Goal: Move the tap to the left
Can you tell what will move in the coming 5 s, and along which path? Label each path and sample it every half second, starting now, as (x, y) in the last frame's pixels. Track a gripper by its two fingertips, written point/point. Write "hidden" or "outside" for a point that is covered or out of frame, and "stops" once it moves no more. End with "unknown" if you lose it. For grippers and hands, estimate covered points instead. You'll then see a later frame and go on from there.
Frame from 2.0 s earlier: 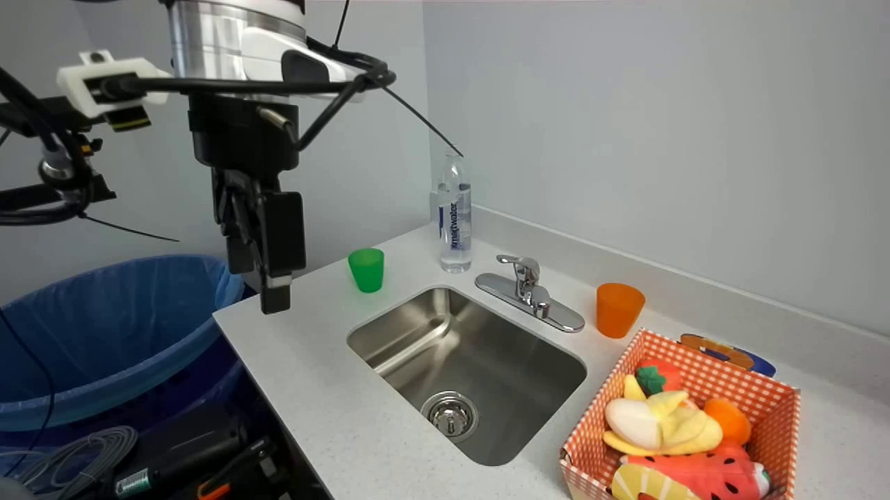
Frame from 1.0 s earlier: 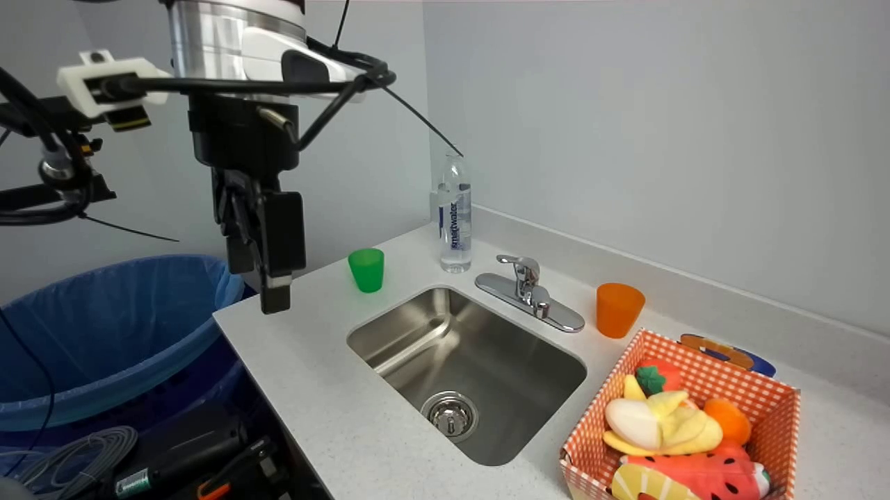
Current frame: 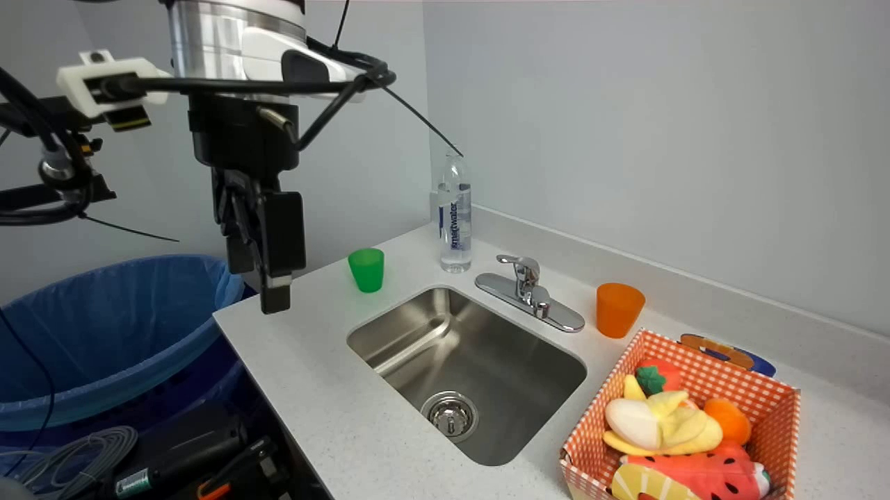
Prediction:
gripper: (277, 311)/(245, 275) (277, 311)/(245, 275) (277, 312)/(245, 276) (306, 302)/(272, 269) (385, 283)/(347, 255) (471, 276)/(431, 250) (530, 265)/(489, 244) (574, 278)/(532, 257) (582, 281)/(541, 260) (587, 275)/(541, 256) (588, 275)/(542, 256)

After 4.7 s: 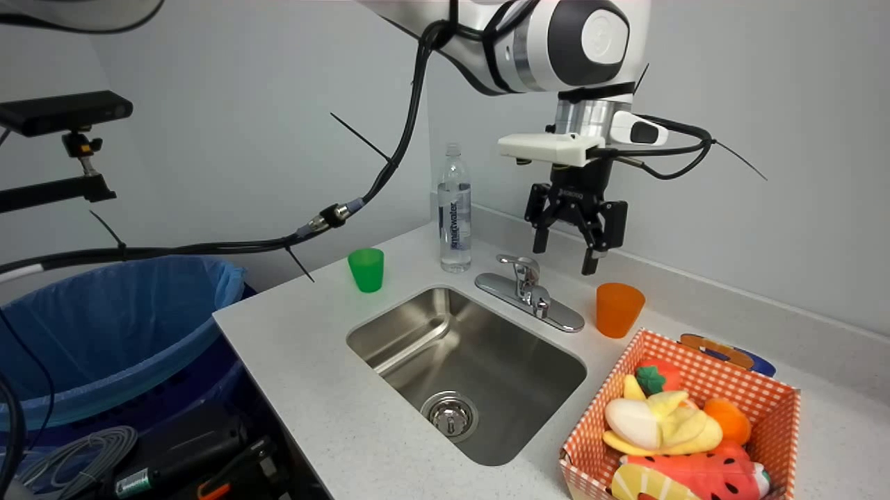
gripper: (588, 276)/(542, 256) (588, 275)/(542, 256) (588, 276)/(542, 256) (595, 286)/(547, 268) (604, 320)/(555, 301) (591, 329)/(564, 318) (554, 297)/(553, 297) (545, 297)/(545, 296) (517, 287)/(517, 287) (518, 270)/(518, 270) (545, 283)/(544, 283)

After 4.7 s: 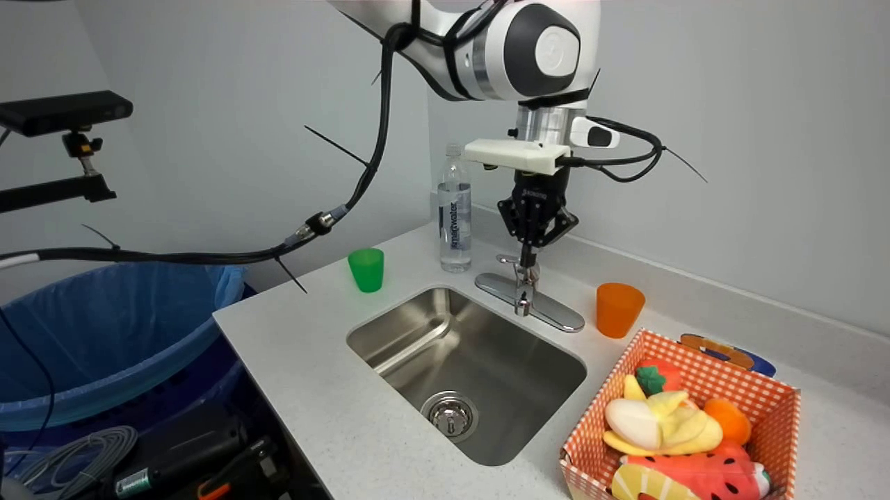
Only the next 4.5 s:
chrome tap spout: (524, 296) (524, 296) (524, 296) (524, 296) (524, 296) (524, 296) (518, 295) (505, 291) (493, 283) (482, 275)
gripper: (528, 268)/(528, 268) (551, 294)/(551, 294) (546, 299)/(545, 299) (529, 296)/(528, 295) (524, 291)/(524, 291) (549, 308)/(549, 308) (534, 308)/(534, 307) (504, 302)/(504, 302) (479, 288)/(478, 288) (453, 268)/(453, 268)

